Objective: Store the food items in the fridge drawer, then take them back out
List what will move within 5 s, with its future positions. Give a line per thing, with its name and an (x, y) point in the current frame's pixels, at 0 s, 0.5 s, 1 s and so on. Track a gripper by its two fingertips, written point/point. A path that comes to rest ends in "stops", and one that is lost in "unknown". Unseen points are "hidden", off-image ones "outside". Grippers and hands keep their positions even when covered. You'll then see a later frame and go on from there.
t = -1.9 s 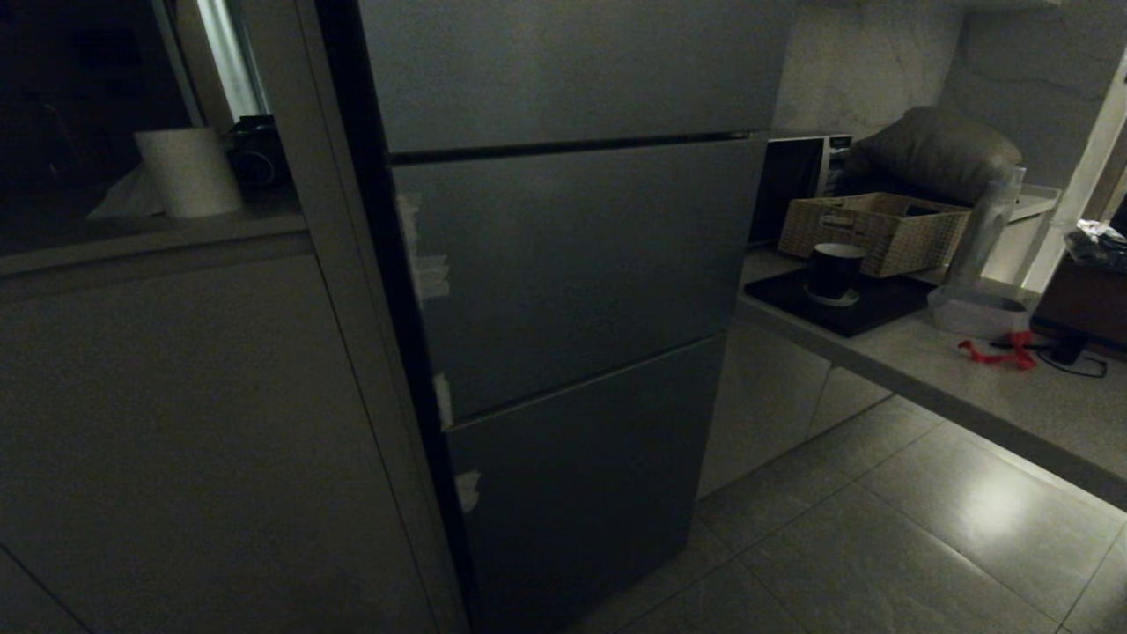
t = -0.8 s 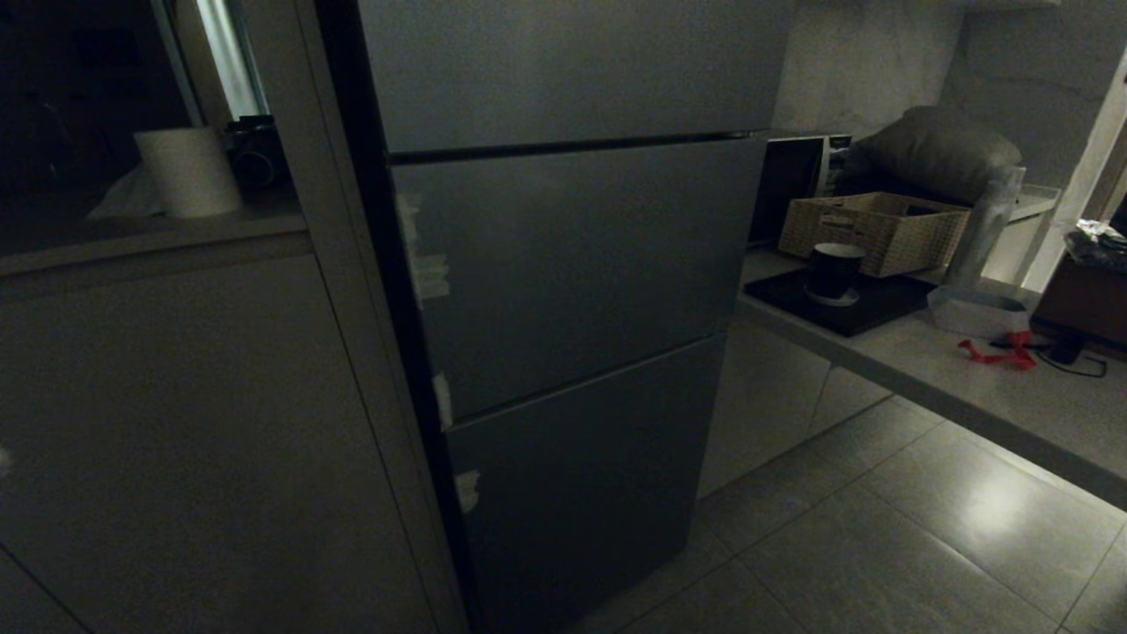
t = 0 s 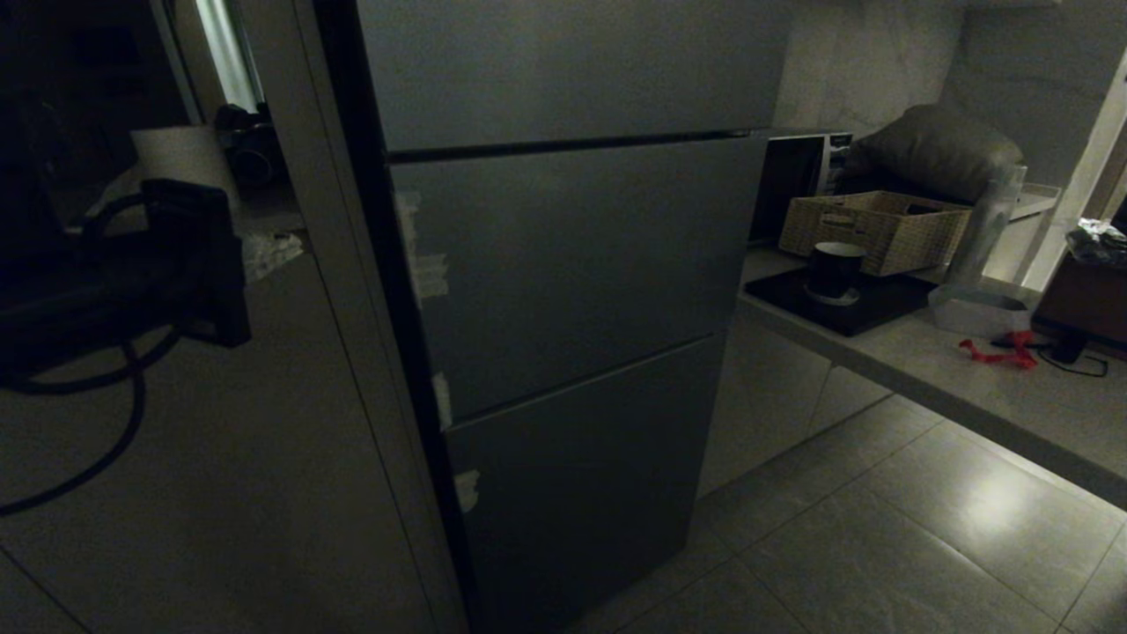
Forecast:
grey fridge door: (581, 269) (581, 269) (581, 269) (581, 269) (581, 269) (581, 270) (587, 273) (605, 287) (686, 336) (841, 340) (907, 320)
left gripper: (298, 238)/(301, 248) (346, 223)/(350, 234) (368, 227)/(370, 237) (383, 235)/(384, 245) (398, 243)/(398, 254) (404, 259)/(404, 270) (413, 268)/(413, 278) (447, 290)/(447, 301) (442, 324)/(444, 336) (283, 378)/(292, 390) (84, 518)/(91, 528)

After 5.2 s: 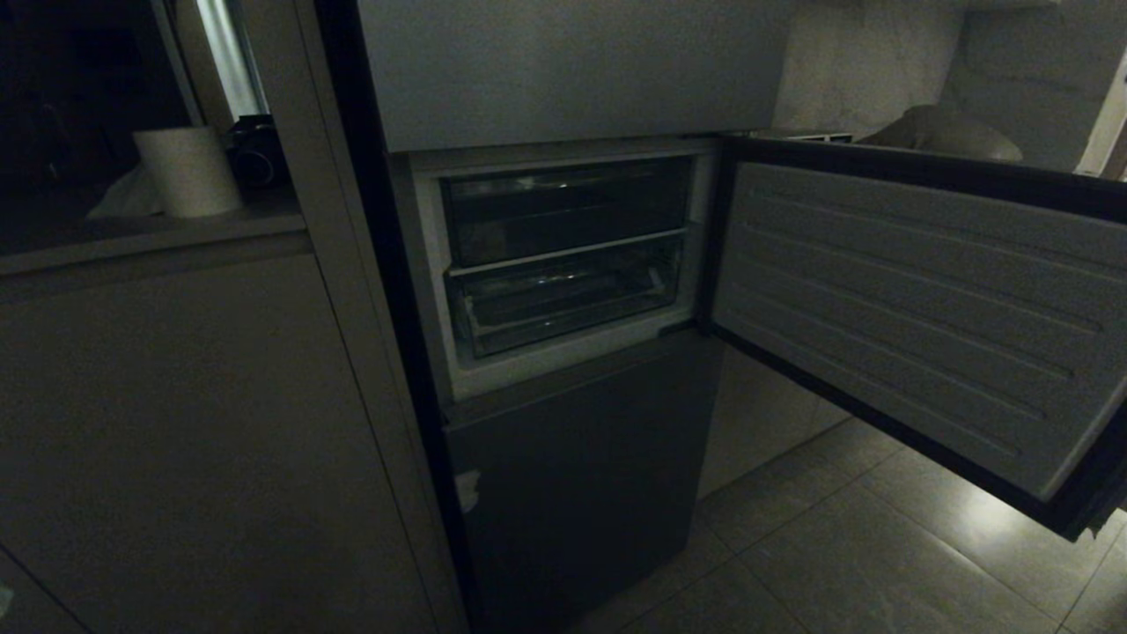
grey fridge door: (912, 312) (911, 314) (911, 317) (910, 317) (910, 317) (910, 317) (910, 317) (958, 322) (1034, 330) (1090, 350) (1108, 391)
clear plastic drawer: (567, 294) (567, 294) (567, 294) (567, 294) (567, 294) (567, 294) (567, 294) (616, 294) (742, 304) (869, 318) (912, 326)

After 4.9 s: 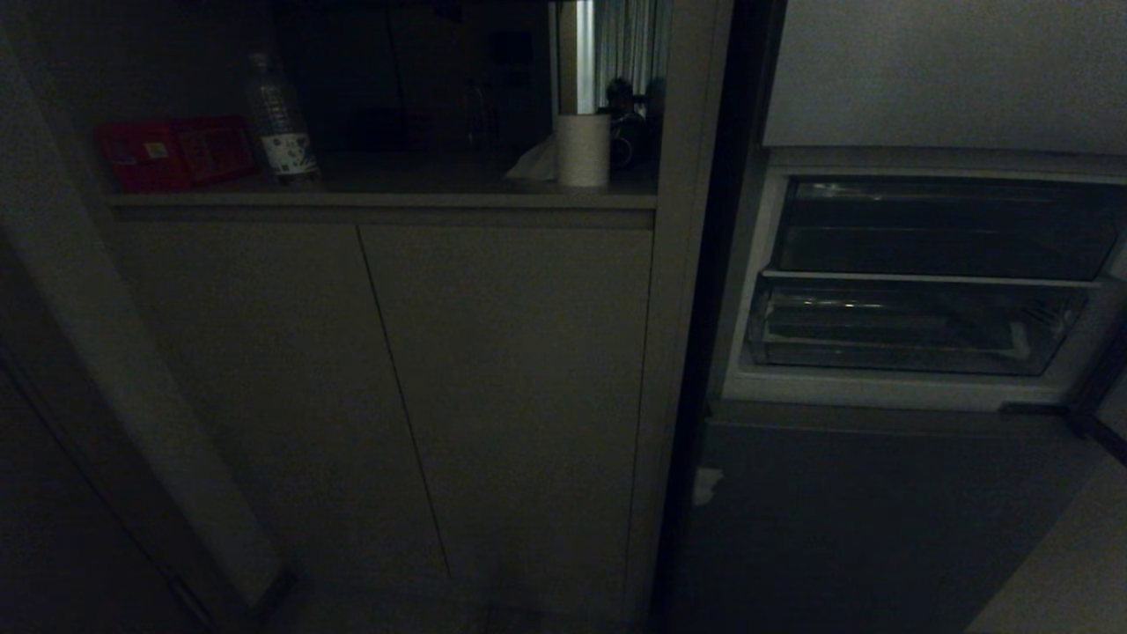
right gripper: outside (1061, 553)/(1106, 534) (859, 359)/(898, 358) (780, 316)/(814, 311) (764, 317)/(798, 311) (763, 318)/(794, 313) (763, 319)/(792, 313) (757, 313)/(786, 309) (755, 311)/(780, 308) (757, 315)/(776, 311) (760, 318)/(773, 315)

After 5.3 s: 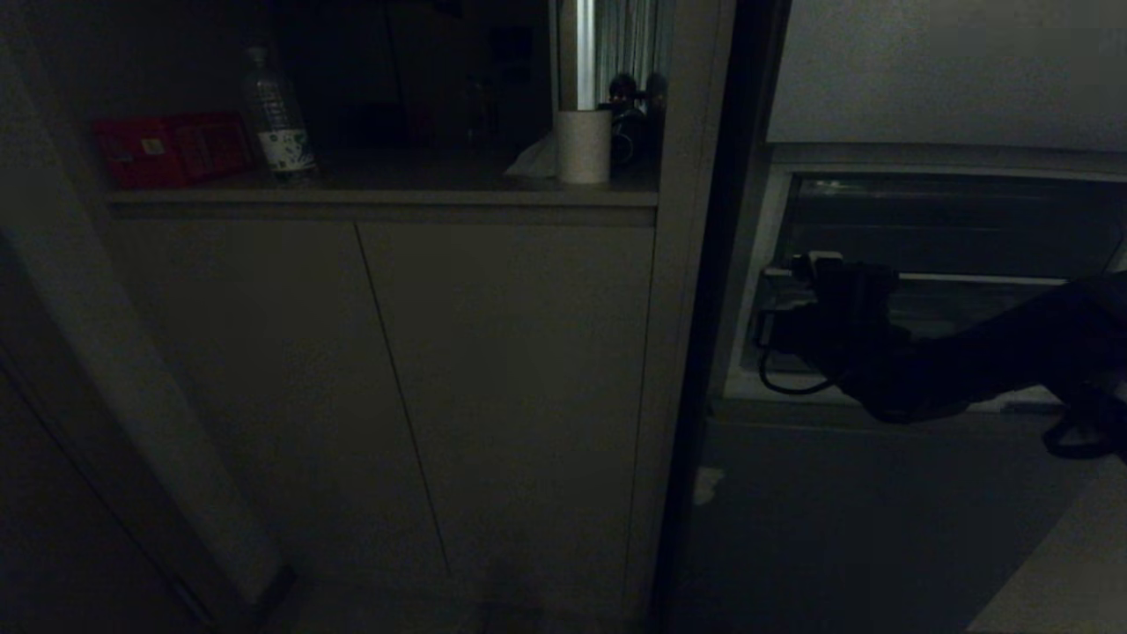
clear plastic drawer: (912, 326) (924, 337) (939, 349) (943, 353) (947, 358) (947, 358) (947, 358) (947, 358) (954, 371) (961, 386) (965, 394)
right gripper: (763, 321)/(771, 317) (777, 332)/(786, 329) (789, 345)/(799, 343) (811, 360)/(830, 356) (833, 375)/(861, 368) (841, 364)/(907, 357) (857, 333)/(904, 326) (874, 301)/(897, 294) (897, 312)/(917, 305) (920, 326)/(939, 319) (937, 348)/(956, 341)

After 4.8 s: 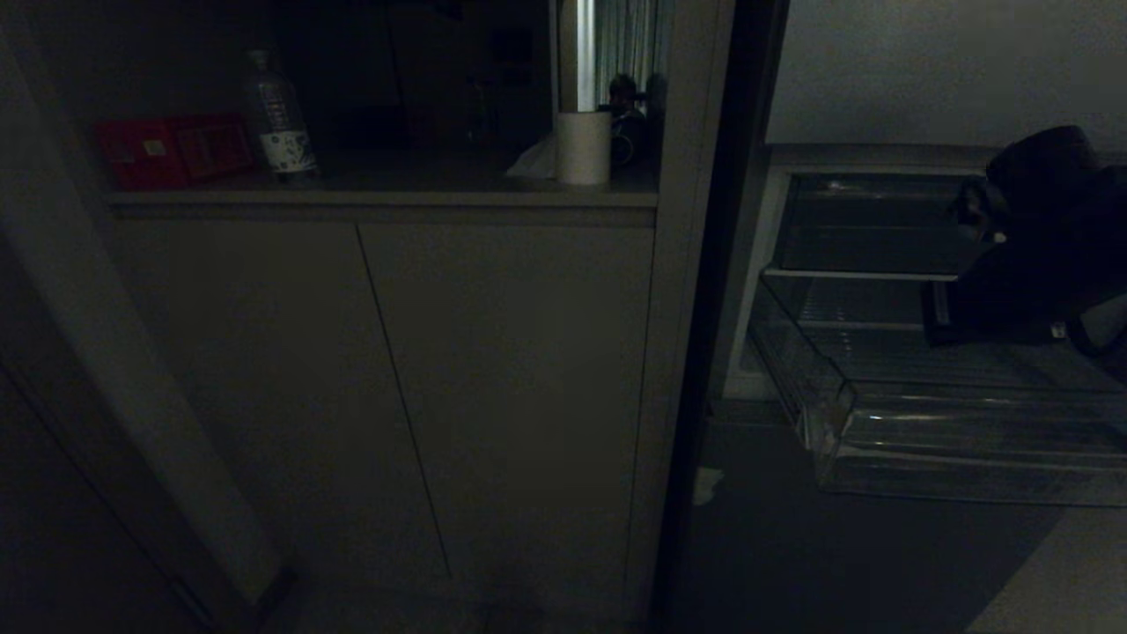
grey fridge door: (1108, 391) (1108, 391) (1108, 391) (1108, 391) (1108, 391) (1096, 371) (1076, 338) (1043, 313) (960, 317) (912, 305) (864, 292)
clear plastic drawer: (965, 394) (965, 394) (965, 394) (965, 394) (965, 394) (937, 387) (890, 375) (818, 362) (648, 347) (597, 348) (547, 348)
right gripper: (933, 335)/(953, 328) (943, 363)/(962, 356) (958, 321)/(977, 313) outside outside outside outside outside outside outside outside

